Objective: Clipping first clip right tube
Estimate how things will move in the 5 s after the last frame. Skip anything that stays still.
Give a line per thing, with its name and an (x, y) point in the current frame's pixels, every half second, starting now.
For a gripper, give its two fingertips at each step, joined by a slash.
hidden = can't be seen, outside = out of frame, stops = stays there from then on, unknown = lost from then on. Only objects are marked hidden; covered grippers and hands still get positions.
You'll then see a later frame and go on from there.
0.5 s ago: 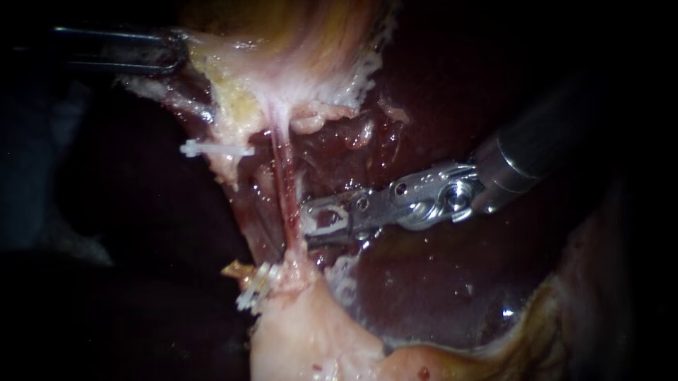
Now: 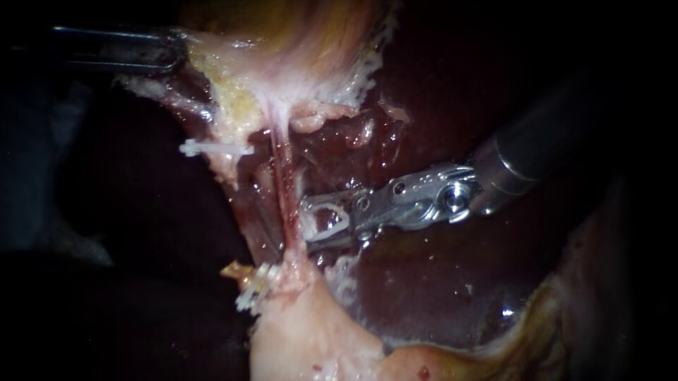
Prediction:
white surgical clip: (325, 221) (334, 221) (343, 221) (353, 221) (366, 228) (362, 252) (342, 256) (318, 258) (290, 257) (279, 258) (273, 273)
thin reddish tube: (286, 188) (286, 188) (287, 188) (287, 188) (287, 188) (287, 188) (287, 188) (287, 188) (284, 189) (280, 192) (276, 199)
right gripper: (303, 202)/(303, 249) (310, 202)/(308, 250) (317, 201)/(313, 252) (324, 201)/(319, 254) (336, 210)/(329, 266) (327, 233)/(326, 290) (307, 240)/(308, 294) (284, 244)/(283, 296) (257, 244)/(255, 294) (246, 247)/(242, 296) (238, 261)/(237, 315)

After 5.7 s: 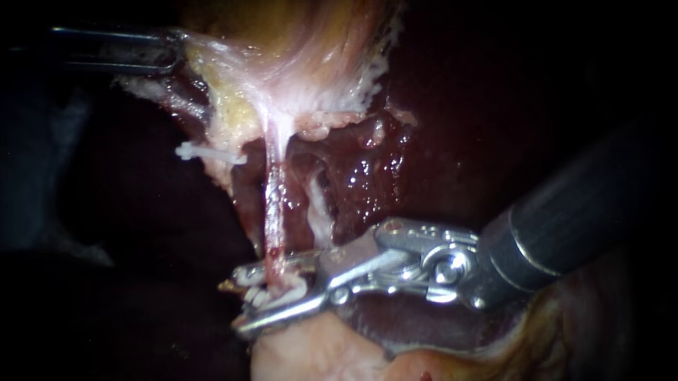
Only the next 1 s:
right gripper: (233, 275)/(237, 331) (233, 274)/(236, 327) (231, 280)/(233, 305)

